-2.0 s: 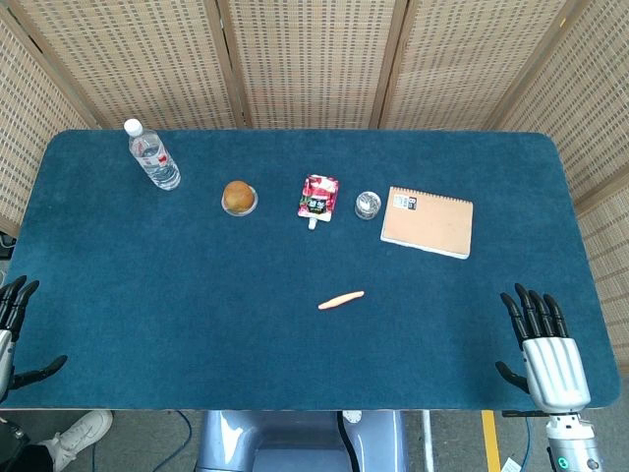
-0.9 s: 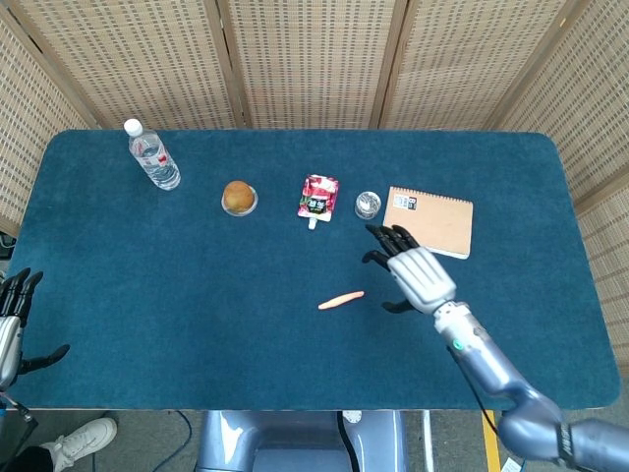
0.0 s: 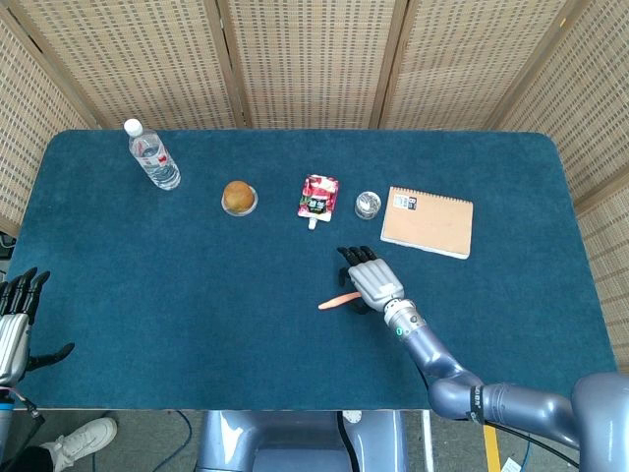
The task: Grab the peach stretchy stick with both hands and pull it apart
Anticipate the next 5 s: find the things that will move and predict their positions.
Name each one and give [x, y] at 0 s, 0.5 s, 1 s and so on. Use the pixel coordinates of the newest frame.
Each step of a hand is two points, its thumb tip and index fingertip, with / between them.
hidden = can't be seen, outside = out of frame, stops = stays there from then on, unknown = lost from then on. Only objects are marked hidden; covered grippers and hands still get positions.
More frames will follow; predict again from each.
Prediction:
peach stretchy stick: [341, 300] [341, 300] [341, 300] [341, 300] [342, 299] [333, 290] [315, 273] [286, 264] [284, 268] [285, 270] [289, 271]
left robot hand: [74, 345]/[49, 272] [75, 345]/[50, 272] [75, 345]/[52, 273] [76, 346]/[53, 273] [77, 346]/[54, 274] [79, 337]/[59, 265] [107, 303]/[103, 235] [170, 268]/[186, 227] [230, 266]/[244, 235] [259, 280]/[274, 253] [272, 279]/[285, 258]
right robot hand: [351, 302]/[342, 285] [345, 304]/[339, 291] [344, 304]/[338, 292] [344, 304]/[339, 293] [344, 303]/[340, 294] [336, 294]/[332, 285] [319, 277]/[316, 269] [290, 267]/[288, 260] [288, 272]/[286, 265] [289, 274]/[287, 266] [293, 275]/[292, 266]

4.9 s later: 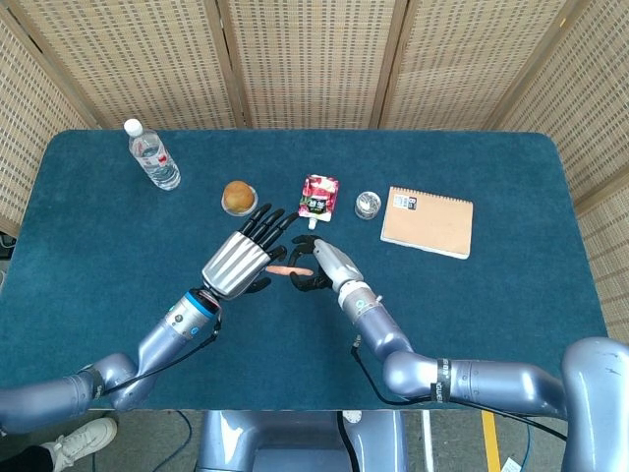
peach stretchy stick: [289, 270] [291, 271] [293, 272] [296, 272] [296, 272] [298, 271] [302, 266] [297, 253] [277, 230] [268, 219] [298, 226]
left robot hand: [270, 280]/[283, 258] [281, 276]/[292, 261] [287, 277]/[294, 264] [290, 276]/[296, 266] [292, 275]/[297, 266] [293, 272]/[297, 265] [286, 266]/[289, 259] [256, 244]/[258, 237] [179, 200]/[179, 192] [93, 162]/[90, 153] [83, 152]/[80, 144]
right robot hand: [293, 274]/[291, 266] [295, 275]/[294, 266] [296, 276]/[295, 267] [299, 276]/[298, 267] [301, 277]/[300, 268] [303, 276]/[302, 267] [311, 272]/[310, 265] [330, 268]/[329, 260] [375, 269]/[374, 261] [454, 291]/[453, 282] [526, 318]/[525, 309]

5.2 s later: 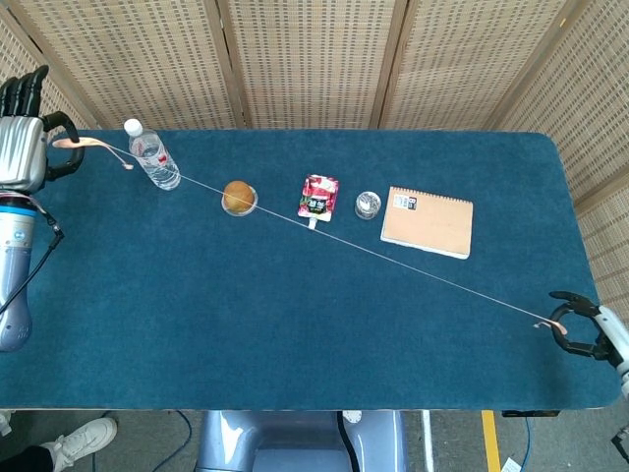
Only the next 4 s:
peach stretchy stick: [310, 229] [329, 236] [344, 230] [361, 228] [336, 224] [256, 206] [197, 193] [197, 207] [197, 242]
left robot hand: [79, 148]/[76, 140] [55, 137]/[52, 129] [80, 94]/[77, 86] [96, 84]/[93, 76] [92, 81]/[89, 73] [85, 83]/[82, 75] [99, 100]/[96, 92] [121, 149]/[118, 140] [124, 214]/[121, 206]
right robot hand: [555, 328]/[553, 320] [617, 354]/[616, 345] outside outside outside outside outside [551, 311]/[549, 303] [442, 249]/[439, 241]

